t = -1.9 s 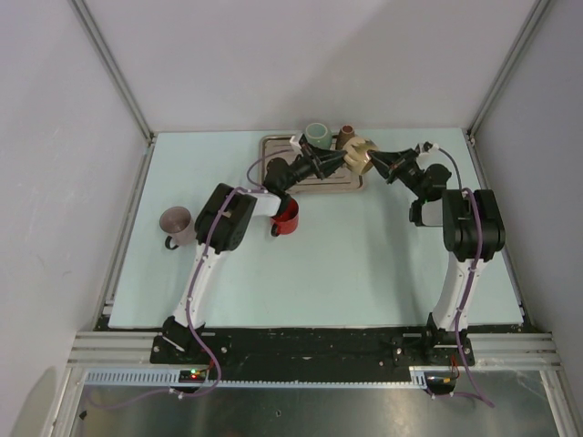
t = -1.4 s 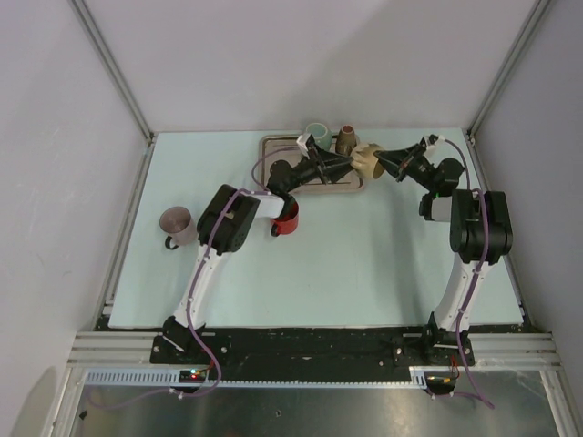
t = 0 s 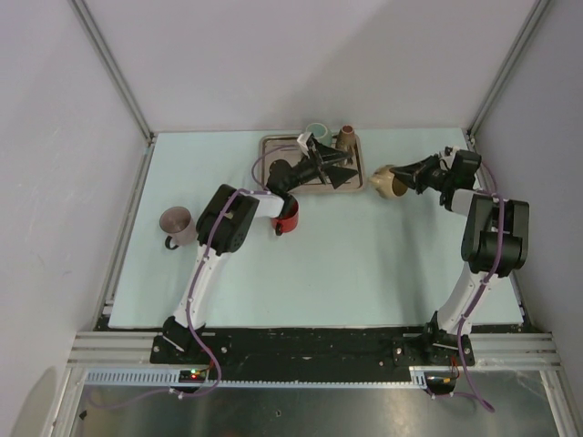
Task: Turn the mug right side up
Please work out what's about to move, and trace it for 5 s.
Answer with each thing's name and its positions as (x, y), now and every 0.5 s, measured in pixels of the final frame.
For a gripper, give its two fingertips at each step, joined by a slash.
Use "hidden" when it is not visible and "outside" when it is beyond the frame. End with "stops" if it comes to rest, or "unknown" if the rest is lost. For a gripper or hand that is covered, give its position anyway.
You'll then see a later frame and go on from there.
beige mug: (388, 181) (403, 177) (410, 180) (412, 189) stops
robot's left gripper: (357, 170)/(351, 154) (356, 167)/(350, 149) (355, 162)/(348, 144) (351, 159)/(344, 142) (351, 159)/(344, 142) (349, 158)/(342, 141) (335, 152)/(329, 137) (309, 135)/(306, 123) (279, 138)/(279, 128) (261, 143)/(265, 135) (239, 157)/(249, 149)
robot's right gripper: (391, 170)/(391, 170) (400, 166)/(400, 166) (401, 176)/(401, 176) (402, 180)/(402, 181) (395, 184)/(400, 185) (393, 185)/(406, 187) (387, 180)/(414, 180) (386, 208)/(416, 209) (389, 198)/(414, 202) (397, 201)/(418, 206) (402, 205)/(415, 208)

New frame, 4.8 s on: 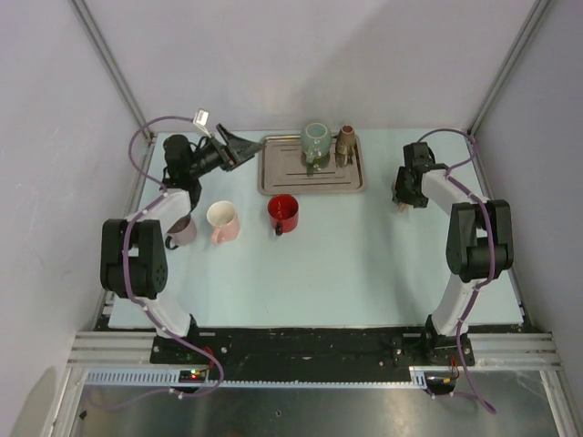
beige mug: (407, 191) (409, 190) (410, 188) (411, 187) (394, 184) (355, 190) (344, 198) (344, 207) (345, 211) stops
robot's left gripper: (254, 153)/(261, 145) (225, 163)/(240, 158) (216, 179)/(235, 177) (211, 182)/(231, 182) (197, 190)/(217, 189) (194, 193)/(214, 193) stops
robot's right gripper: (400, 203)/(414, 206) (404, 207)/(416, 209) (405, 206)/(415, 208) (408, 205)/(413, 206) (395, 203)/(400, 202) (360, 211)/(364, 210) (348, 218)/(353, 217) (348, 228)/(353, 227) (348, 231)/(353, 230) stops

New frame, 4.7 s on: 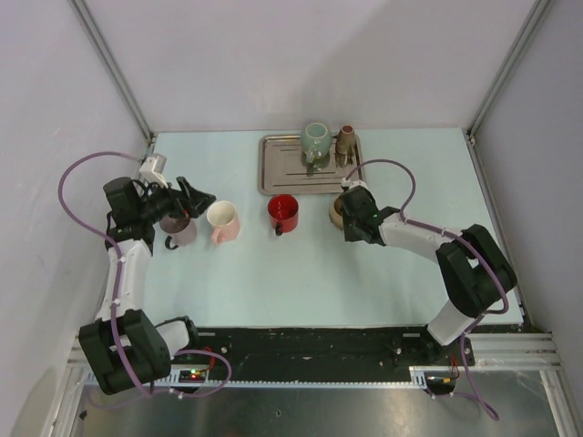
robot's left gripper: (193, 195)/(214, 196) (191, 195)/(213, 196) (188, 192)/(211, 194) (200, 152)/(227, 159) (261, 121)/(287, 130) (306, 138)/(330, 141) (309, 147)/(331, 144) (308, 147)/(330, 142) (309, 148)/(331, 143) (310, 156)/(332, 150) (317, 154)/(336, 148)
robot's right gripper: (348, 234)/(352, 233) (341, 233)/(355, 231) (344, 220)/(372, 220) (393, 188)/(421, 195) (397, 189)/(424, 195) (410, 190)/(435, 200) (420, 185)/(444, 197) (424, 185)/(447, 198) (427, 185)/(449, 199) stops

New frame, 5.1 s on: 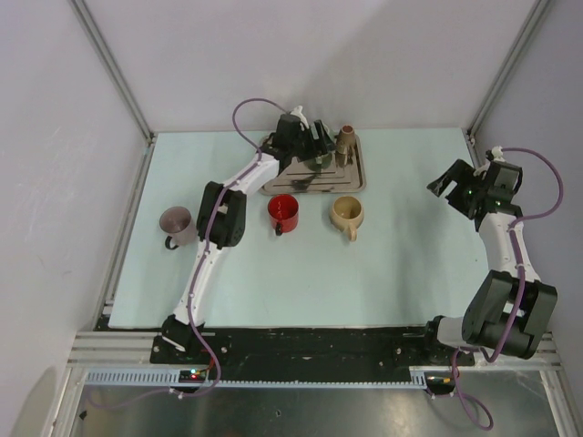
green mug: (318, 143) (318, 143) (319, 143) (319, 143) (319, 144) (316, 150) (313, 157) stops
robot's left gripper: (319, 154)/(337, 148) (320, 157)/(336, 151) (322, 157)/(334, 153) (324, 156)/(330, 153) (325, 155)/(326, 154) (325, 157)/(325, 157) (316, 172)/(319, 171) (304, 175)/(316, 172) (302, 163)/(320, 161) (298, 151)/(319, 152) (310, 162)/(331, 171)
robot's right gripper: (430, 186)/(450, 201) (430, 187)/(449, 202) (433, 188)/(451, 202) (434, 188)/(450, 201) (435, 188)/(450, 201) (435, 188)/(450, 201) (436, 188)/(450, 201) (437, 186)/(451, 199) (439, 186)/(452, 199) stops

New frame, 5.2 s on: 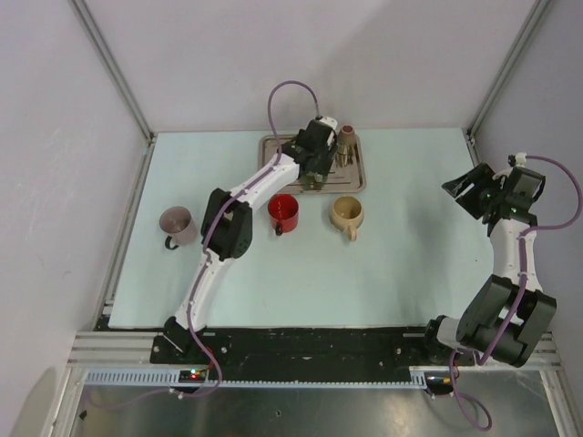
robot's left gripper: (303, 160)/(323, 167) (303, 164)/(322, 171) (303, 166)/(319, 171) (304, 168)/(323, 173) (307, 172)/(325, 177) (303, 179)/(318, 182) (296, 177)/(311, 179) (301, 164)/(318, 167) (305, 165)/(319, 167) (308, 166)/(318, 167) (310, 167)/(318, 167)

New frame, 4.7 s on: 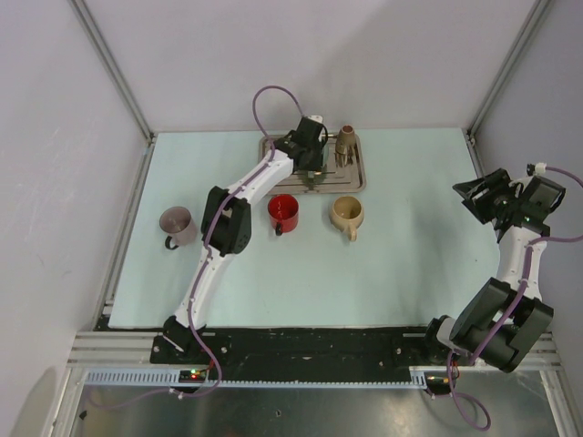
robot's left gripper: (309, 166)/(319, 167) (311, 167)/(316, 167) (306, 170)/(317, 171) (302, 170)/(320, 171) (299, 168)/(319, 168) (303, 169)/(325, 167) (296, 174)/(318, 168) (296, 173)/(314, 163) (300, 167)/(314, 155) (297, 170)/(309, 155) (281, 159)/(292, 143)
robot's right gripper: (456, 186)/(464, 200) (456, 186)/(464, 200) (443, 185)/(452, 197) (404, 171)/(416, 179) (345, 150)/(355, 156) (327, 150)/(335, 158) (323, 153)/(331, 162) (317, 157)/(325, 166) (314, 156)/(322, 165) (311, 156)/(318, 166) (306, 160)/(315, 169)

